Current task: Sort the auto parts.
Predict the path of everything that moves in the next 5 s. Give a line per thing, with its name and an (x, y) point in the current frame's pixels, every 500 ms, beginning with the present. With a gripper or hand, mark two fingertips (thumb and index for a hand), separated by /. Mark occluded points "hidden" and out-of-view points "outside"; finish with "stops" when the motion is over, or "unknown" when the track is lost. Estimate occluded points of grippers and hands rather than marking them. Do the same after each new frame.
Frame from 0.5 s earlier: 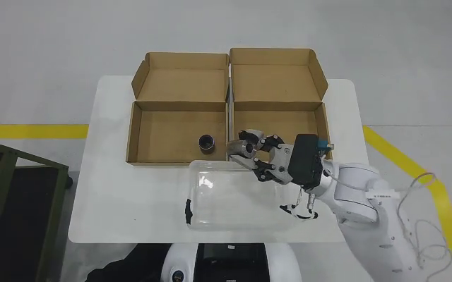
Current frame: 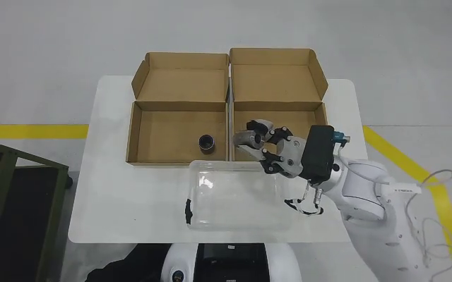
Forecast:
silver metal cylindrical part: (247, 139) (235, 141) (222, 143) (207, 147) (192, 149) hidden hidden hidden hidden hidden (184, 145)
human hand: outside outside outside outside outside (38, 272)/(6, 281) (43, 267)/(5, 278) (47, 265)/(8, 277) (40, 270)/(6, 278) (27, 278)/(1, 281) outside
robot's right gripper: (240, 144)/(246, 127) (238, 142)/(245, 126) (216, 147)/(222, 133) (199, 155)/(204, 143) (183, 151)/(188, 139) (172, 151)/(176, 140) (173, 147)/(176, 136) (175, 149)/(179, 138) (174, 150)/(180, 134) (164, 144)/(177, 112) (198, 146)/(226, 102)

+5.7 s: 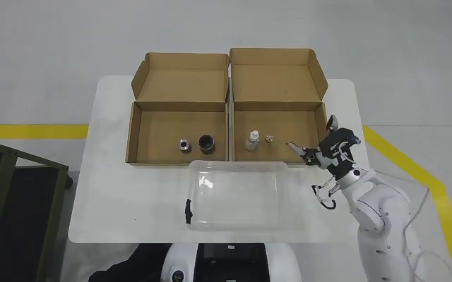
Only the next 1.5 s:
robot's right gripper: (285, 145)/(325, 117) (324, 146)/(372, 121) (328, 146)/(377, 122) (328, 146)/(377, 122)

